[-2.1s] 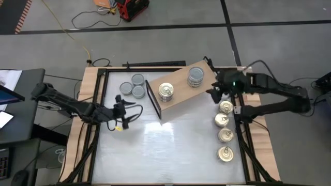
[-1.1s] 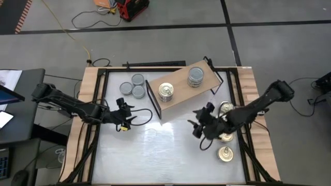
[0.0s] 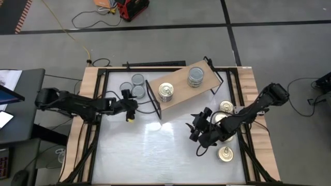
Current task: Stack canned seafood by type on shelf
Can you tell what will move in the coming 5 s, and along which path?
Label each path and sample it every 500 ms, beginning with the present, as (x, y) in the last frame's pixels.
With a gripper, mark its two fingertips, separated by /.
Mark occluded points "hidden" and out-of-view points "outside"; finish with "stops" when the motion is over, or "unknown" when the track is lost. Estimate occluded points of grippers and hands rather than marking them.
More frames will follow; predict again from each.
silver can: (138, 92) (138, 92) (137, 93) (138, 96) (142, 97) (142, 97) (140, 99) (133, 106) hidden (114, 114) hidden
robot's left gripper: (137, 97)/(138, 105) (136, 95)/(136, 100) (135, 100)/(136, 100) (134, 105)/(134, 105) (137, 106)/(137, 106) (139, 100)/(139, 105) (138, 106)/(138, 109) (135, 123)/(135, 123) (131, 118)/(131, 122) (119, 107)/(122, 117) (117, 106)/(119, 115)
robot's right gripper: (186, 123)/(191, 114) (186, 123)/(190, 115) (185, 125)/(190, 117) (185, 125)/(190, 117) (185, 126)/(190, 117) (184, 128)/(188, 119) (184, 128)/(188, 119) (183, 128)/(188, 120) stops

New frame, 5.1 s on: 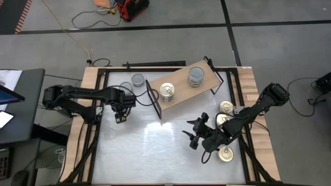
silver can: hidden hidden hidden (165, 129) (168, 127) (169, 125) (170, 122) (175, 112) (186, 91) (197, 71) (197, 71)
robot's left gripper: (118, 107)/(120, 115) (123, 121)/(124, 125) (146, 129)/(145, 134) (163, 125)/(162, 130) (165, 122)/(165, 128) (166, 122)/(165, 128) (165, 120)/(165, 128) (161, 116)/(159, 129) (158, 124)/(157, 136) stops
robot's right gripper: (183, 131)/(187, 122) (183, 132)/(187, 122) (180, 132)/(184, 122) (176, 136)/(178, 125) (173, 133)/(176, 123) (171, 132)/(173, 121) (169, 127)/(170, 121) (179, 114)/(181, 109) (193, 80)/(196, 77) (195, 67)/(197, 65) (193, 65)/(195, 64)

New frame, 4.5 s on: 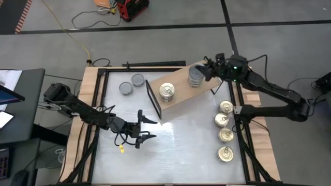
gold pull-tab can: (221, 120) (221, 120) (221, 120) (221, 120) (221, 120) hidden hidden (221, 120) (214, 123) (206, 124) (198, 125)
robot's left gripper: (157, 124)/(156, 136) (157, 124)/(156, 136) (157, 124)/(156, 136) (157, 124)/(156, 136) (157, 127)/(155, 138) (150, 122)/(149, 133) stops
robot's right gripper: (195, 67)/(197, 65) (193, 65)/(195, 64) (194, 67)/(198, 66) (196, 64)/(201, 63) (204, 80)/(209, 76) (201, 111)/(206, 105) (212, 125)/(220, 119) (214, 128)/(219, 122) (209, 130)/(210, 129) (197, 134)/(198, 133) (192, 131)/(193, 129)

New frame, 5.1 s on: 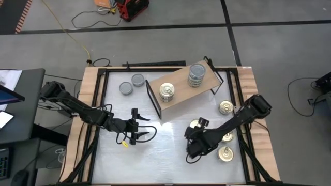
gold pull-tab can: (197, 126) (197, 126) (197, 126) (194, 129) (192, 132) (190, 134) hidden hidden (194, 128) (194, 126) (193, 124)
robot's left gripper: (150, 121)/(149, 132) (150, 122)/(149, 133) (150, 122)/(149, 133) (150, 122)/(149, 133) (150, 123)/(149, 134) (150, 127)/(148, 138) (146, 128)/(144, 139) stops
robot's right gripper: (192, 131)/(193, 129) (194, 134)/(196, 129) (195, 135)/(196, 131) (194, 136)/(194, 136) (193, 138)/(193, 137) (189, 142)/(188, 135) (190, 139)/(187, 126) (195, 137)/(189, 125) (195, 133)/(187, 124) (201, 132)/(194, 124) (201, 131)/(196, 126)

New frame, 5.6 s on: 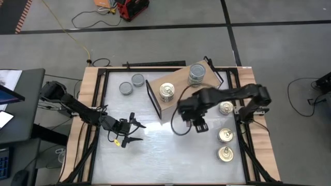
gold pull-tab can: (191, 120) (189, 100) (177, 99) (171, 98) (169, 99) (170, 110) (169, 112) (166, 110) (166, 108) (164, 94) (165, 86)
robot's left gripper: (146, 129)/(143, 139) (146, 129)/(143, 139) (146, 120)/(146, 131) (151, 110)/(154, 114) (159, 112)/(160, 111) (163, 114)/(162, 110) (165, 113)/(164, 108) (166, 114)/(165, 111) (166, 114)/(165, 112) (163, 96)/(161, 98) (165, 87)/(163, 91)
robot's right gripper: (195, 124)/(193, 117) (192, 106)/(191, 98) (179, 103)/(179, 96) (173, 99)/(173, 94) (171, 100)/(171, 96) (173, 109)/(172, 106) (171, 111)/(170, 108) (169, 108)/(167, 105) (172, 105)/(171, 101) (181, 89)/(184, 82) (181, 96)/(185, 87)

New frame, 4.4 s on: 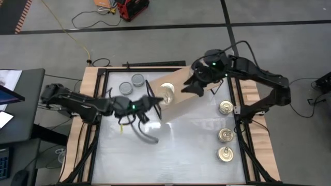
gold pull-tab can: (164, 96) (165, 86) stops
robot's left gripper: (163, 99)/(162, 101) (165, 88)/(163, 91) (165, 90)/(163, 94) (166, 91)/(163, 98) (167, 93)/(164, 100) (158, 97)/(155, 107) (139, 99)/(140, 109) (127, 93)/(131, 102) (127, 89)/(129, 95) (124, 90)/(125, 94) (121, 101)/(121, 101)
robot's right gripper: (181, 92)/(183, 85) (181, 94)/(185, 86) (180, 96)/(185, 87) (180, 94)/(184, 86) (180, 94)/(184, 86) (181, 101)/(186, 91) (173, 121)/(178, 110) (175, 134)/(179, 122) stops

